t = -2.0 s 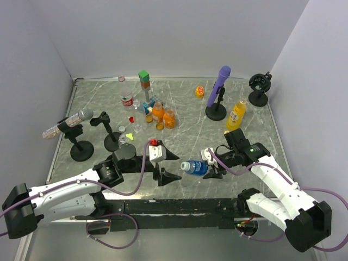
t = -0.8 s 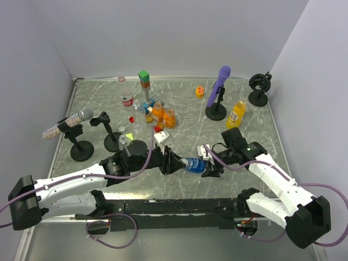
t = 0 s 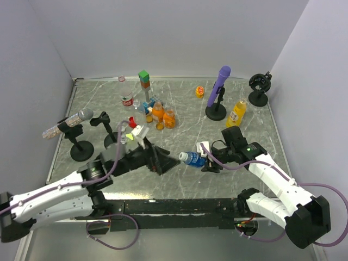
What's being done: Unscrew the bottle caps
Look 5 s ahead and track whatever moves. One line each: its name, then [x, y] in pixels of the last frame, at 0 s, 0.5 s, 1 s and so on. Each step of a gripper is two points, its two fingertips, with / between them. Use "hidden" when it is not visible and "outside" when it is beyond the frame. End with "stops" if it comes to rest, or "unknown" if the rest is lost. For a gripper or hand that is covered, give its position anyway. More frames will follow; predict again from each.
small bottle with blue label: [195, 159] [195, 166] [196, 167] stops
white bottle cap: [183, 157] [183, 164] [184, 166] stops
robot's left gripper: [170, 153]/[180, 161] [178, 158]/[181, 180] [184, 159]/[186, 174] [185, 164]/[186, 171] [183, 164]/[187, 167] [177, 161]/[189, 163] [164, 154]/[171, 173] [175, 162]/[177, 184] [183, 162]/[183, 177] [185, 165]/[185, 172] [184, 166]/[187, 171]
robot's right gripper: [201, 170]/[201, 161] [202, 176]/[201, 167] stops

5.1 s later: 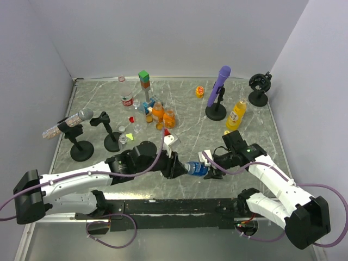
robot's left gripper: [184, 168]/[187, 172] [182, 169]/[189, 171] [172, 164]/[178, 183] [182, 162]/[184, 182] [184, 165]/[185, 176] [184, 166]/[186, 172] [182, 168]/[187, 170] [169, 156]/[178, 169] [179, 159]/[182, 180] [185, 161]/[186, 174] [186, 165]/[187, 170]

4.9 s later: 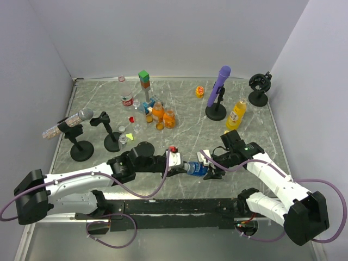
robot's left gripper: [186, 167]/[187, 170] [184, 167]/[187, 169] [178, 161]/[188, 167] [171, 160]/[174, 182] [185, 158]/[185, 175] [187, 164]/[186, 171] [186, 164]/[187, 170] [183, 164]/[191, 170] [168, 156]/[176, 174] [178, 158]/[180, 178] [184, 160]/[184, 175]

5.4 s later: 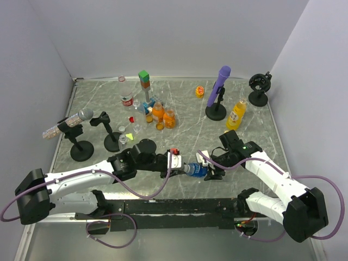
robot's left gripper: [185, 166]/[185, 172] [185, 167]/[187, 171] [181, 167]/[189, 170] [166, 157]/[173, 175] [179, 160]/[179, 180] [185, 163]/[185, 174] [185, 167]/[186, 173] [184, 169]/[187, 171] [167, 146]/[177, 159] [175, 158]/[177, 181] [183, 163]/[183, 179]

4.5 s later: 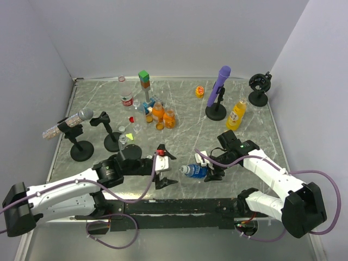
robot's left gripper: [176, 159]/[178, 181] [183, 163]/[183, 177] [185, 168]/[186, 173] [184, 171]/[187, 173] [180, 168]/[188, 170] [170, 163]/[176, 180] [181, 158]/[183, 178] [186, 163]/[186, 175] [185, 167]/[185, 174] [183, 170]/[186, 173] [182, 169]/[186, 169]

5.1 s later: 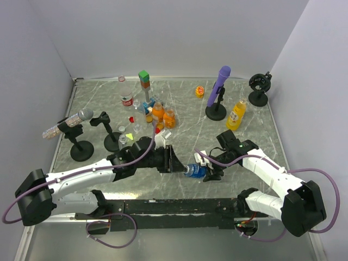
robot's left gripper: [182, 169]/[186, 169] [182, 168]/[188, 168] [176, 162]/[188, 166] [170, 152]/[175, 173] [181, 159]/[181, 178] [184, 163]/[184, 175] [184, 169]/[185, 173] [181, 167]/[183, 168] [180, 167]/[182, 167] [162, 173]/[165, 174] [150, 173]/[157, 175]

